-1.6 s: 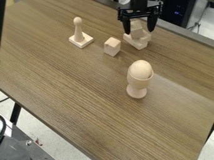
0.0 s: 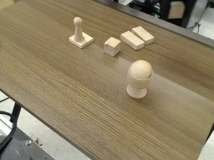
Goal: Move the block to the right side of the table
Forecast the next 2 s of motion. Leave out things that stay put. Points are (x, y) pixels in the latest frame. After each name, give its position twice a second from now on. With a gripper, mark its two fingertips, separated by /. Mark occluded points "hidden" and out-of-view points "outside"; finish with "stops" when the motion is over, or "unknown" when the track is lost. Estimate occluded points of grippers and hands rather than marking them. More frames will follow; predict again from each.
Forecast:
wooden cube: (176, 10) (193, 36) (210, 61) (205, 67) (195, 71)
black robot gripper: (164, 19)/(184, 22) (181, 43)/(199, 47) (199, 67)/(213, 71) (195, 69)/(213, 76) (186, 69)/(212, 78)

